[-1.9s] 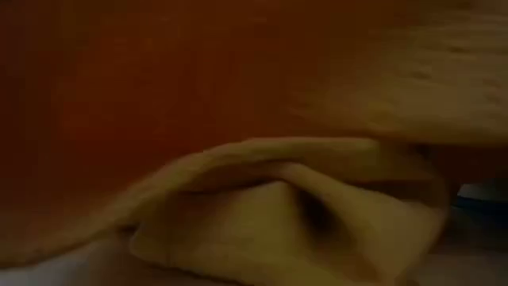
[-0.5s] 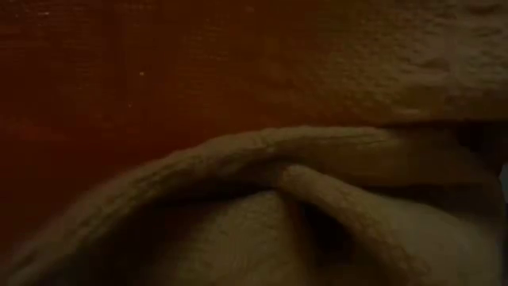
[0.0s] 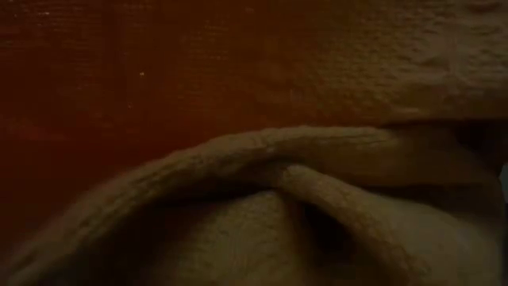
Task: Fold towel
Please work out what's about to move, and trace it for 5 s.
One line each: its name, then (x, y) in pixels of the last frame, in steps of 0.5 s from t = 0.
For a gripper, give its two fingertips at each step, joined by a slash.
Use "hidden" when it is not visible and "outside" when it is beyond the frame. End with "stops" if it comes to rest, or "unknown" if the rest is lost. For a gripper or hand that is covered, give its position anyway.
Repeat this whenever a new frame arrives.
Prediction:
yellow towel: (250, 141) (250, 141) (247, 141) (217, 139) (156, 120) (179, 82) (202, 68) (230, 72) (237, 75) (233, 75) (229, 75)
robot's left gripper: (299, 50)/(277, 33) (330, 35)/(309, 22) (319, 65)/(319, 65) (232, 54)/(232, 54) outside outside outside outside outside outside outside

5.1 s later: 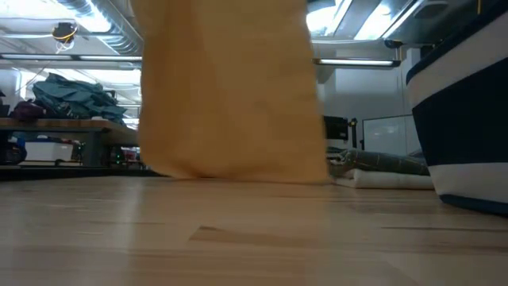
yellow towel: (229, 75) (220, 79) (218, 79) (216, 79) (211, 81) (203, 83) (195, 86) (194, 90) (201, 96) (209, 102) (214, 110)

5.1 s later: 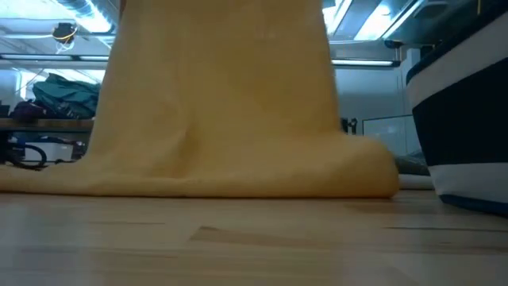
yellow towel: (214, 111) (214, 111) (214, 119) (211, 123) (188, 116) (178, 105) (183, 99) (189, 109) (192, 129) (194, 151) (187, 161)
robot's left gripper: outside (139, 19)/(139, 19) (140, 37)/(140, 37) (145, 38)/(145, 38) (101, 46)/(101, 46) outside outside outside (73, 78)/(73, 78) (101, 93)/(101, 93) (100, 119)/(93, 123)
robot's right gripper: outside (297, 16)/(297, 16) (297, 36)/(297, 36) (300, 57)/(300, 57) (323, 51)/(323, 51) (359, 35)/(359, 35) (384, 13)/(384, 13) (413, 28)/(413, 28) (366, 105)/(366, 105) (337, 117)/(337, 117) (374, 147)/(370, 142)

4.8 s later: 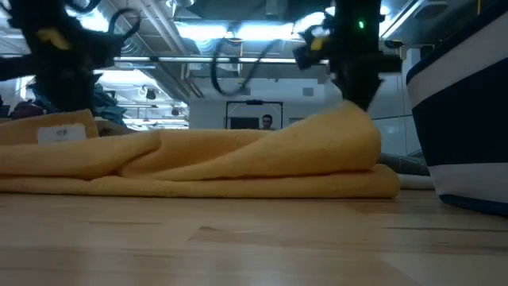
yellow towel: (190, 159) (181, 165) (179, 166) (179, 166) (179, 166) (179, 166) (177, 165) (176, 168) (178, 172) (167, 169) (168, 170)
robot's left gripper: (90, 123)/(85, 125) (103, 105)/(99, 108) (95, 93)/(94, 93) (67, 91)/(59, 84) (87, 98)/(75, 96) (82, 122)/(67, 129) (85, 123)/(84, 123) (67, 142)/(66, 144) (55, 154)/(53, 158) (79, 113)/(79, 114) (77, 106)/(76, 108)
robot's right gripper: (356, 127)/(355, 126) (390, 147)/(385, 141) (333, 89)/(332, 91) (296, 98)/(299, 101) (297, 143)/(299, 143) (297, 149)/(299, 148) (299, 154)/(301, 155) (348, 187)/(347, 184) (354, 186)/(352, 182) (334, 159)/(334, 158) (328, 158)/(329, 158)

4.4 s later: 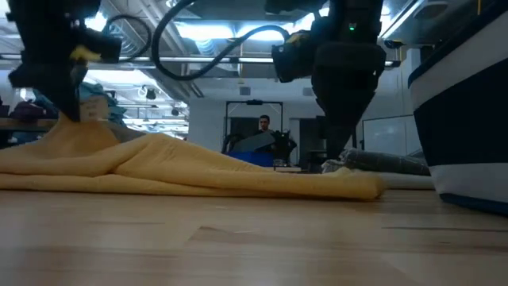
robot's left gripper: (75, 119)/(75, 120) (77, 104)/(77, 106) (72, 108)/(72, 115) (76, 129)/(75, 129) (70, 128)/(66, 127) (38, 151)/(31, 152) (39, 156)/(33, 157) stops
robot's right gripper: (335, 159)/(335, 158) (328, 158)/(329, 158) (333, 158)/(333, 159) (345, 157)/(345, 159) (323, 143)/(333, 144) (346, 155)/(356, 154) (347, 177)/(357, 178) (305, 173)/(316, 176) (304, 173)/(314, 176) (314, 176)/(315, 176) (326, 164)/(326, 164)

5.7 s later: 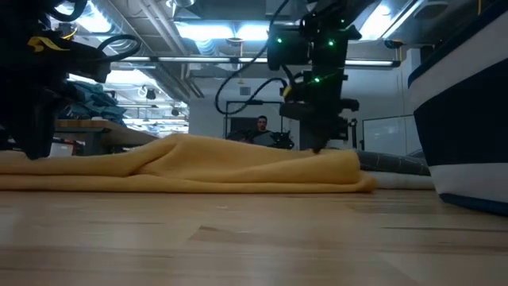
yellow towel: (179, 168) (186, 171) (185, 171) (183, 171) (163, 171) (162, 177) (169, 176) (171, 176) (171, 176) (171, 176) (181, 178)
robot's left gripper: (40, 156)/(34, 157) (40, 156)/(34, 157) (30, 156)/(22, 156) (32, 176)/(26, 178) outside outside outside outside (63, 137)/(63, 137) (84, 172)/(84, 172) (77, 184)/(77, 184)
robot's right gripper: (319, 152)/(319, 152) (324, 165)/(328, 164) (288, 138)/(294, 138) (275, 131)/(280, 133) (289, 178)/(295, 178) (323, 208)/(327, 205) (313, 166)/(317, 164) (312, 156)/(316, 156) (295, 152)/(301, 149) (283, 157)/(289, 156) (284, 191)/(291, 190)

